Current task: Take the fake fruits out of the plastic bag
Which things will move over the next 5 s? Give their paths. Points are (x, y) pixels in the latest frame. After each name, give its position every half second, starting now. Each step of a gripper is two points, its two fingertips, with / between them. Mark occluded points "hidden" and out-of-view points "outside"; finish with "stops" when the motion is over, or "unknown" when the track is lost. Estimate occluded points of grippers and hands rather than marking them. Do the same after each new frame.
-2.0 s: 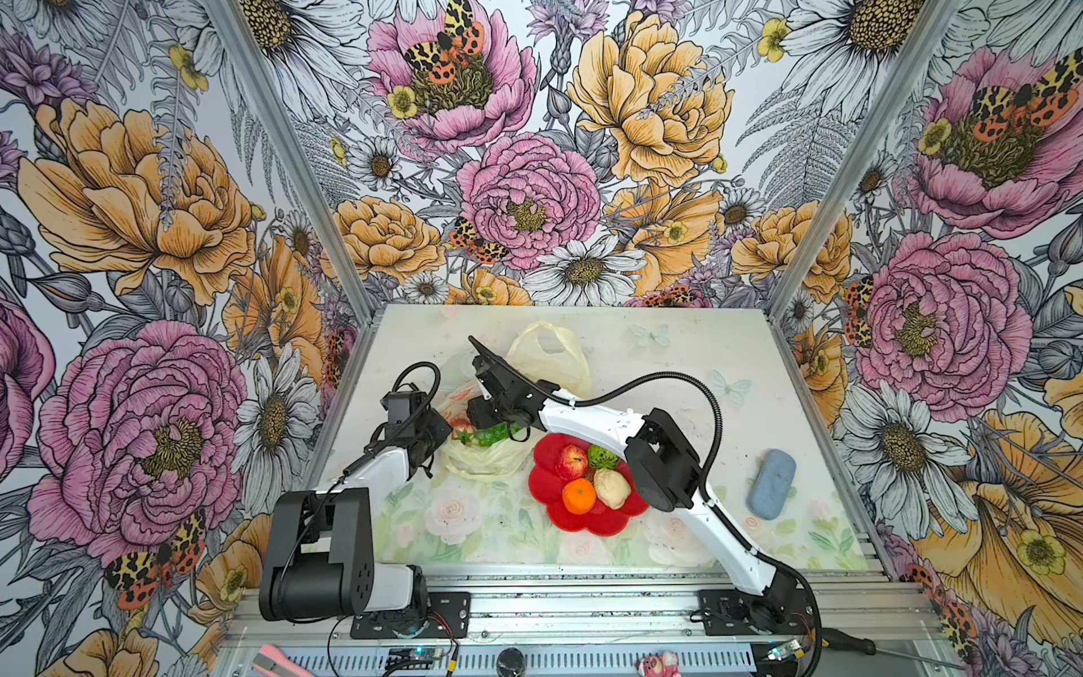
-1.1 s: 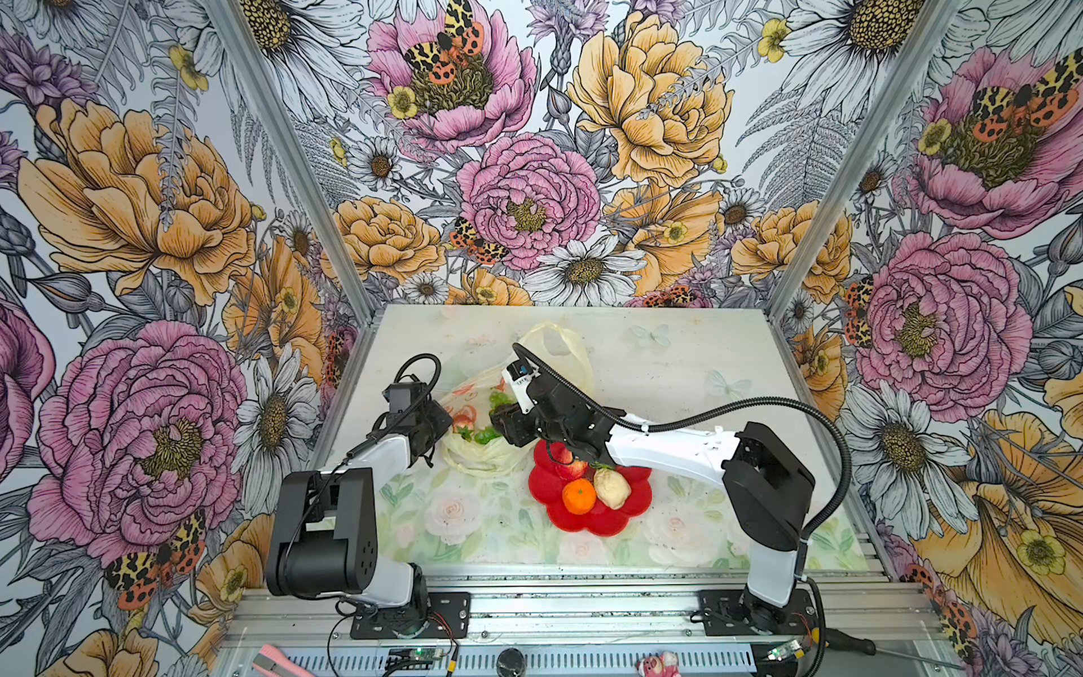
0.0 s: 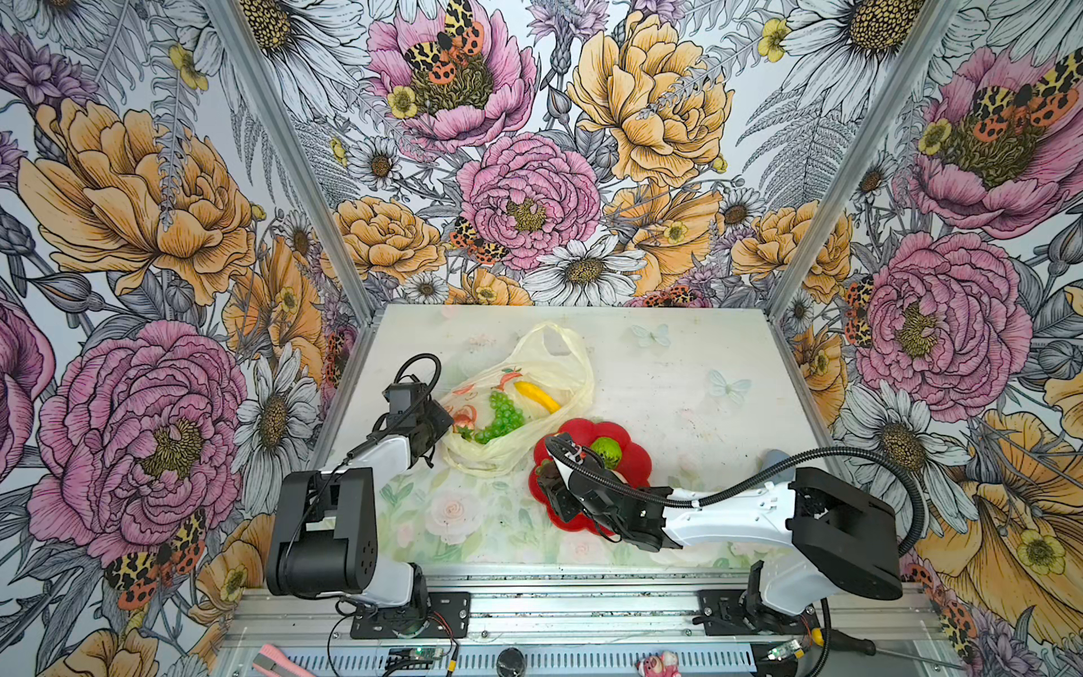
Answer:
red strawberry: (464, 427) (464, 427) (464, 427) (465, 429) (467, 433) (468, 432) (469, 432) (469, 432) (471, 429) (474, 425) (495, 418)
left gripper: (447, 427)/(447, 430) (447, 427)/(447, 430) (448, 427)/(448, 430) (450, 431)/(450, 434) (453, 439)/(453, 442) stops
right gripper: (545, 493)/(550, 469) (548, 495)/(553, 471) (549, 499)/(556, 470) (530, 488)/(538, 458) (499, 466)/(506, 440) (477, 456)/(485, 431) (473, 450)/(480, 426) (471, 446)/(479, 425) (473, 443)/(480, 423) (476, 440)/(482, 421) (498, 433)/(504, 413)

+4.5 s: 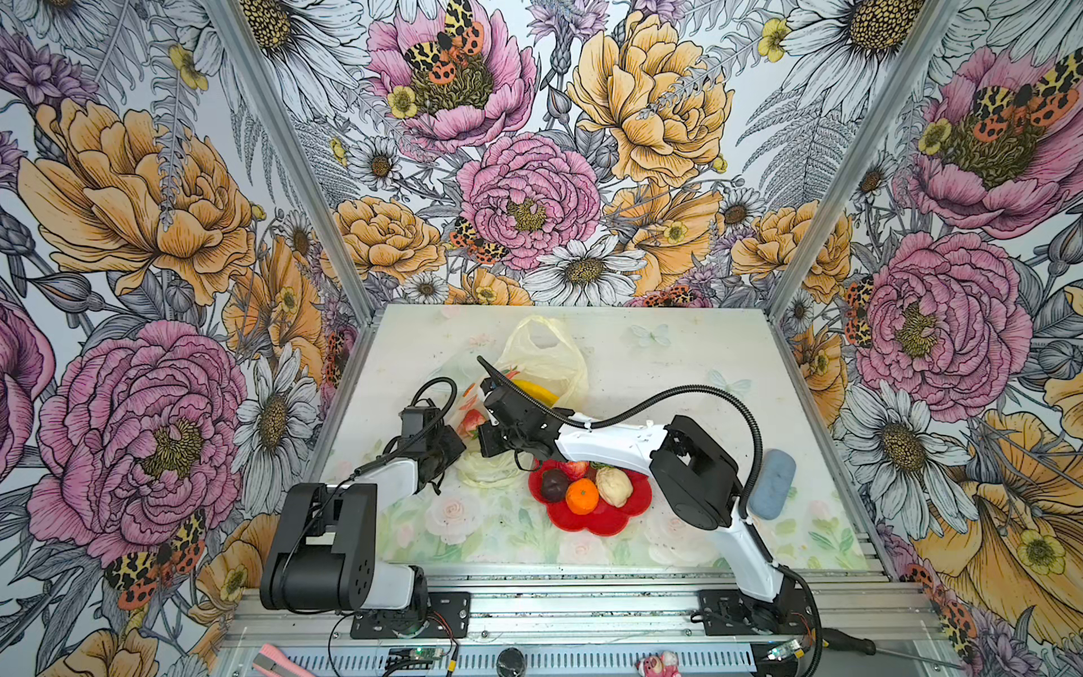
red strawberry: (474, 425) (495, 418) (543, 425) (587, 451) (600, 474) stops
left gripper: (462, 445)/(462, 449) (458, 438)/(458, 442) (456, 432)/(456, 436) (455, 430)/(455, 433) (455, 430)/(455, 433) (455, 430)/(455, 433) (455, 430)/(455, 433) (455, 430)/(455, 433) (460, 426)/(460, 430) (467, 422)/(467, 425) (472, 417)/(472, 421)
right gripper: (476, 440)/(482, 421) (498, 433)/(504, 413) (546, 441)/(550, 420) (589, 464)/(593, 442) (602, 483)/(606, 461) (597, 483)/(601, 461) (594, 483)/(599, 460) (594, 485)/(599, 457) (574, 461)/(581, 434) (549, 431)/(558, 405) (532, 406)/(542, 382)

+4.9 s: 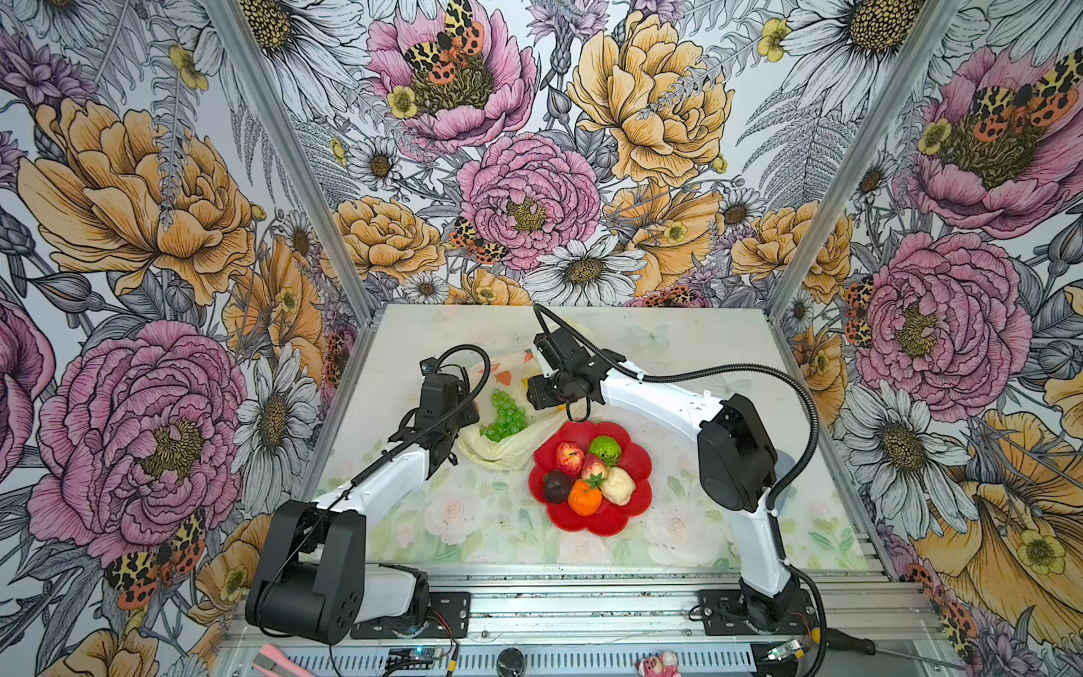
yellow banana: (541, 393) (541, 391) (541, 391) (544, 387) (541, 383) (529, 387) (525, 376) (518, 382) (522, 380) (534, 369) (572, 399)
left gripper: (472, 418)/(472, 421) (474, 415)/(474, 418) (474, 415)/(474, 418) (475, 413)/(475, 417) (478, 408)/(478, 411) (475, 391)/(475, 394) (461, 388)/(461, 392) (455, 385)/(455, 389) (455, 388)/(455, 391) (458, 393)/(458, 397) (452, 397)/(452, 400)
right gripper: (530, 406)/(540, 383) (540, 403)/(550, 381) (540, 405)/(550, 383) (540, 399)/(550, 380) (536, 396)/(547, 377) (523, 402)/(536, 382) (519, 390)/(531, 371) (514, 393)/(525, 378) (521, 389)/(530, 376) (535, 378)/(542, 364) (573, 406)/(579, 393)

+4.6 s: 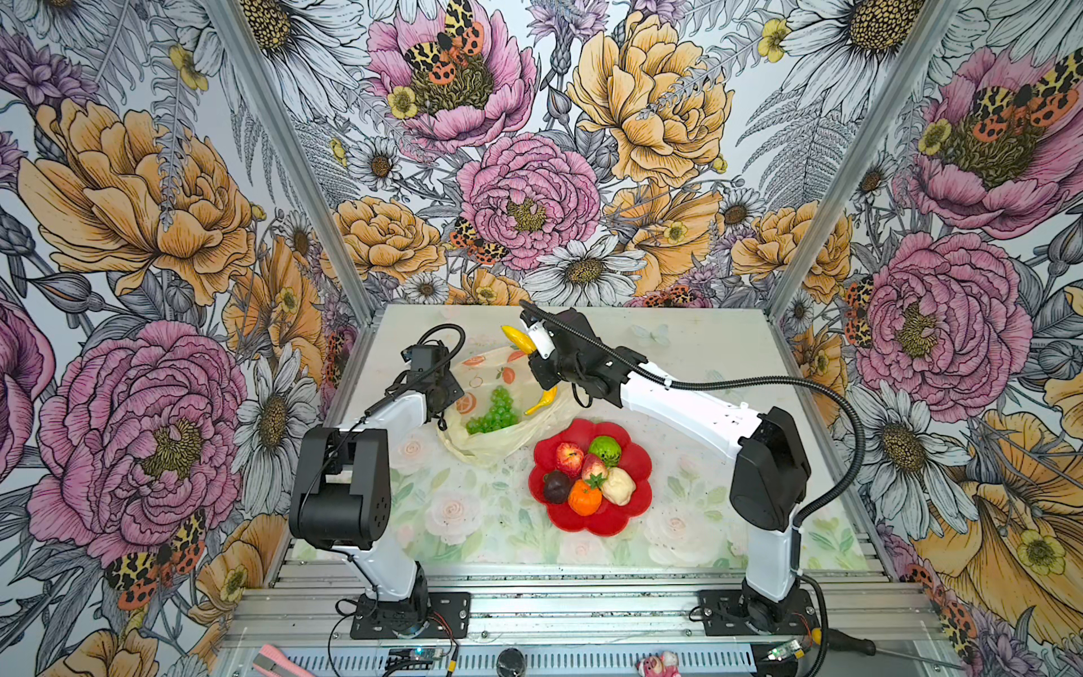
yellow banana: (536, 367) (581, 407) (626, 447) (631, 459) (633, 466) stops
left gripper: (459, 394)/(459, 398) (450, 398)/(450, 401) (442, 401)/(442, 405) (442, 401)/(442, 405) (442, 401)/(442, 405) (442, 401)/(442, 405) (444, 401)/(444, 404) (459, 399)/(459, 403) (469, 406)/(469, 409) (469, 425)/(469, 428) (469, 445)/(469, 448)
right gripper: (538, 376)/(545, 362) (582, 414)/(588, 400) (626, 452)/(631, 438) (631, 461)/(634, 447) (631, 467)/(634, 454) (629, 469)/(633, 453) (627, 466)/(632, 442) (624, 437)/(628, 408) (564, 417)/(570, 391) (532, 428)/(539, 402) (500, 438)/(509, 414)

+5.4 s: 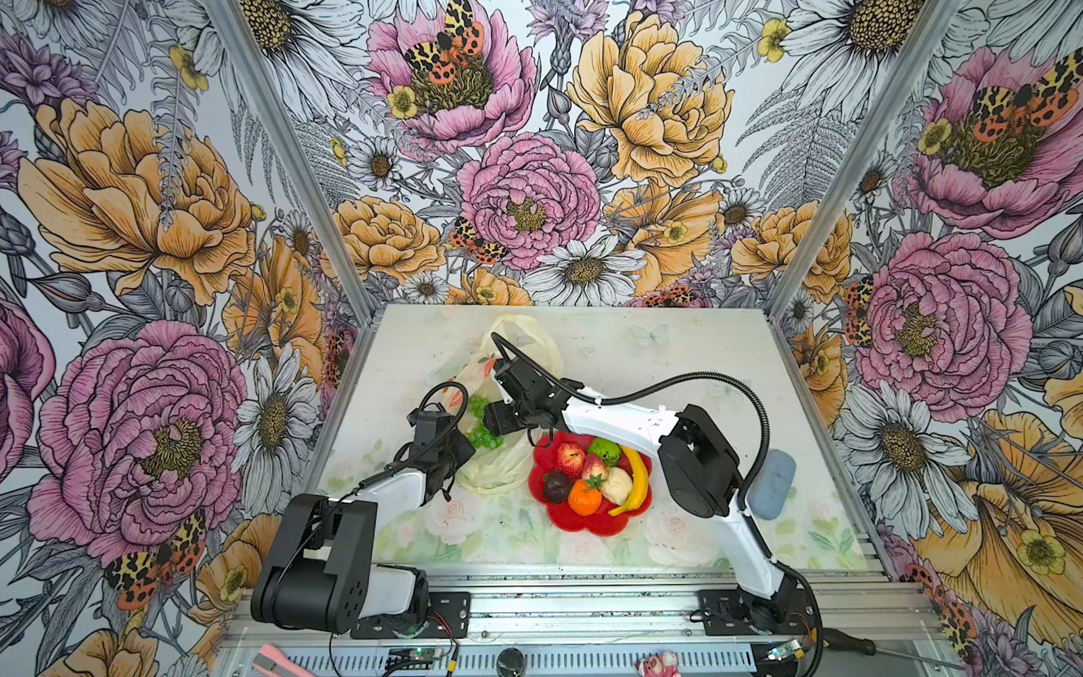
pale yellow plastic bag: (506, 405) (506, 405) (506, 403) (504, 398) (504, 398) (502, 395) (490, 387) (480, 379) stops
green grape bunch: (482, 423) (484, 423) (486, 423) (484, 420) (484, 419) (485, 413) (495, 397) (526, 391) (554, 402) (556, 411) (557, 421)
left gripper: (469, 449)/(469, 452) (470, 449)/(470, 452) (474, 449)/(474, 452) (482, 447)/(482, 450) (482, 447)/(482, 450) (477, 444)/(477, 447) (459, 434)/(459, 437) (447, 425)/(447, 429) stops
right gripper: (486, 432)/(494, 408) (481, 432)/(489, 408) (477, 433)/(486, 410) (477, 429)/(485, 410) (479, 425)/(484, 414) (483, 419)/(488, 409) (498, 405)/(503, 394) (530, 400)/(534, 390) (561, 412)/(564, 402) (567, 422)/(571, 412) (573, 432)/(577, 422)

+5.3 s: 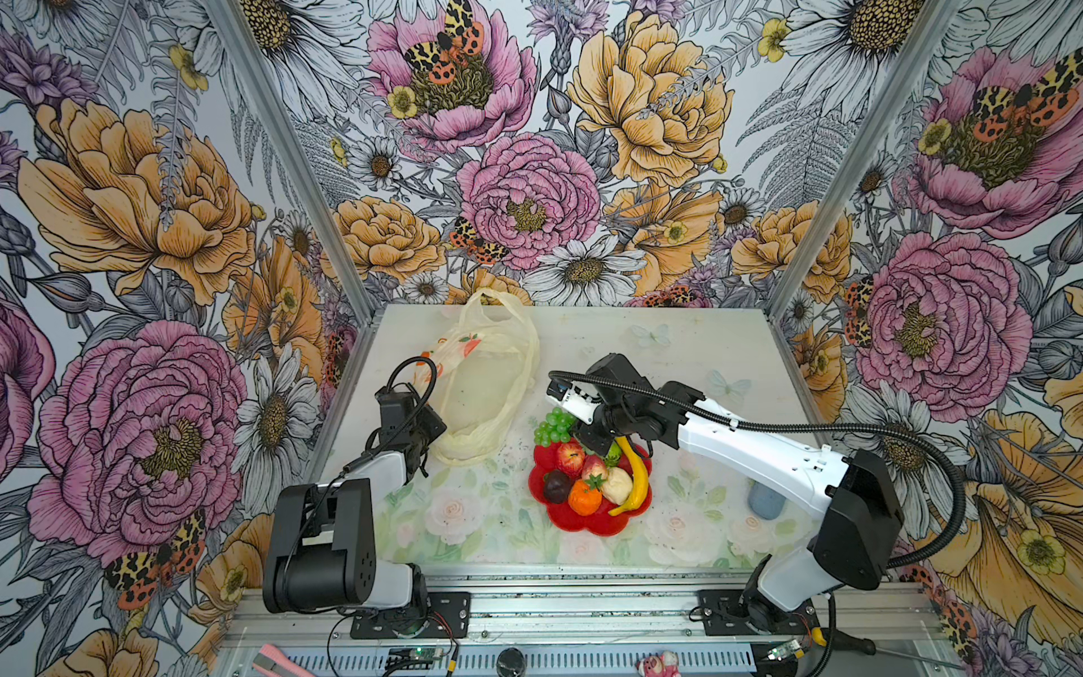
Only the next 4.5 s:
right gripper: (577, 438)/(580, 428) (581, 440)/(587, 432) (578, 445)/(585, 437) (577, 447)/(586, 440) (576, 447)/(587, 441) (575, 447)/(590, 443) (574, 448)/(594, 445) stops

